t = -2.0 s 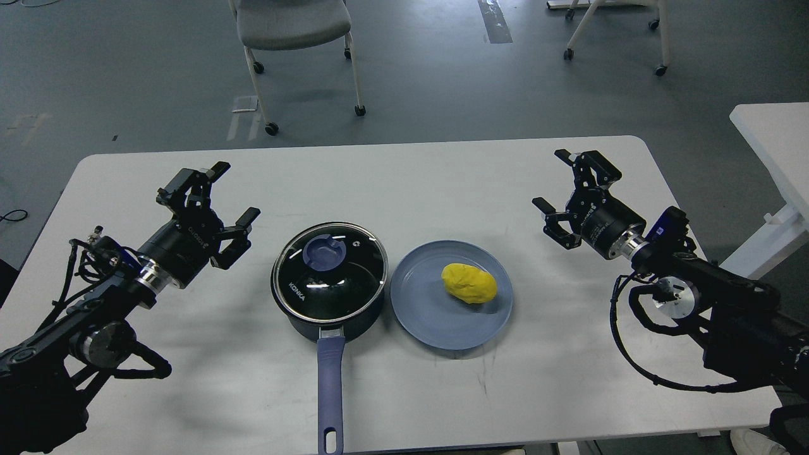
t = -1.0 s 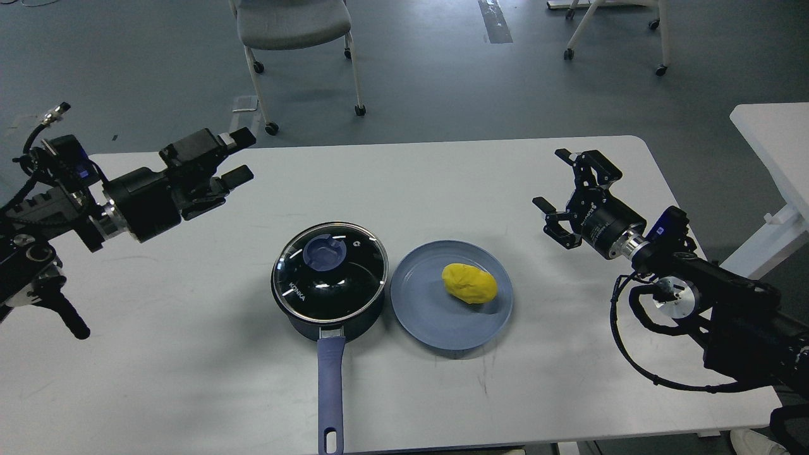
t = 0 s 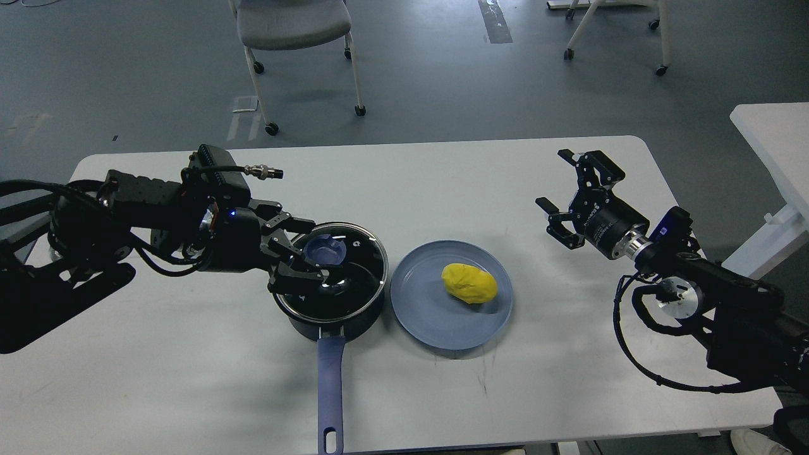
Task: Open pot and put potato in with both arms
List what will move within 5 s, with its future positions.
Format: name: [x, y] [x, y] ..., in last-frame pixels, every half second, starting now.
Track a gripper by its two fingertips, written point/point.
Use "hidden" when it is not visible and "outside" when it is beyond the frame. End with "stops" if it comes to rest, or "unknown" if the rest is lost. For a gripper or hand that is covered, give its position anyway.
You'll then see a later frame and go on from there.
glass lid with blue knob: [330, 272] [330, 272] [330, 272] [327, 265] [299, 238] [216, 255] [167, 276] [165, 293] [169, 297] stops
robot's left gripper: [337, 269]/[311, 229] [339, 270]/[313, 231] [345, 272]/[318, 236] [342, 264]/[327, 241] [314, 228]/[297, 203] [206, 239]/[185, 219] [179, 268]/[155, 251] [176, 287]/[145, 267] [196, 245]/[157, 229] [220, 112]/[220, 153] [187, 129]/[210, 176]
robot's right gripper: [564, 153]/[542, 197] [565, 153]/[542, 197] [565, 152]/[542, 197] [565, 152]/[542, 197] [568, 152]/[545, 197] [566, 153]/[543, 197] [567, 156]/[544, 200] [568, 157]/[545, 201] [573, 151]/[550, 196] [576, 154]/[554, 198] [558, 170]/[549, 215]

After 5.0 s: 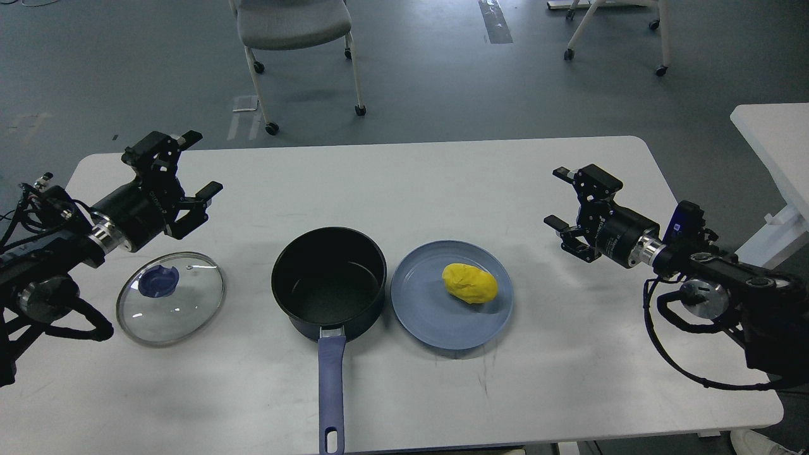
yellow potato: [469, 283] [469, 283] [469, 283] [469, 283] [470, 283] [468, 272] [442, 229] [388, 232] [369, 235] [368, 252] [362, 257]
robot's left gripper: [186, 129]/[209, 176] [183, 127]/[206, 174] [169, 111]/[197, 158] stops
robot's right gripper: [558, 169]/[549, 214] [494, 159]/[526, 172] [461, 271]/[494, 247] [467, 299]/[496, 268] [457, 304]/[482, 274] [465, 290]/[470, 284] [424, 216]/[429, 211] [369, 238]/[375, 233] [361, 239]/[368, 235] [356, 256]/[366, 252] [346, 263]/[370, 255]

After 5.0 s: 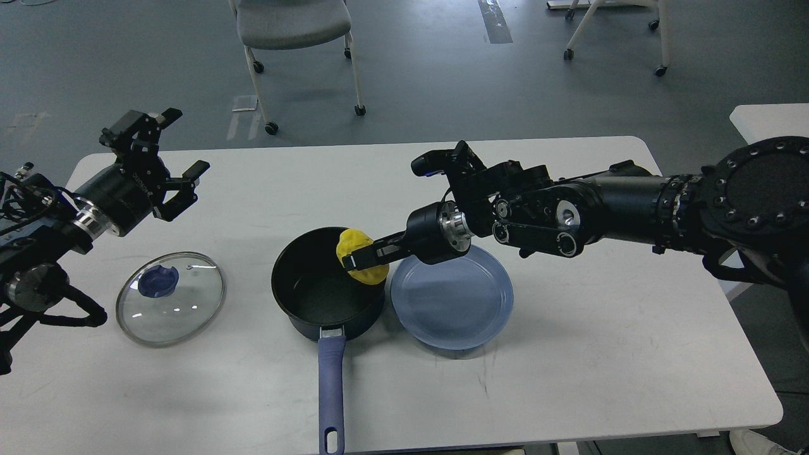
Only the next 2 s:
yellow potato: [362, 257] [307, 292] [315, 283] [312, 288] [310, 292]
robot's left gripper: [165, 106]/[195, 154] [165, 106]/[195, 154] [160, 105]/[190, 153] [169, 122]/[198, 169] [192, 135]/[220, 181]
robot's right gripper: [345, 263]/[371, 255] [338, 257]/[371, 248] [347, 145]/[378, 165] [497, 133]/[489, 178] [552, 159]/[527, 203]

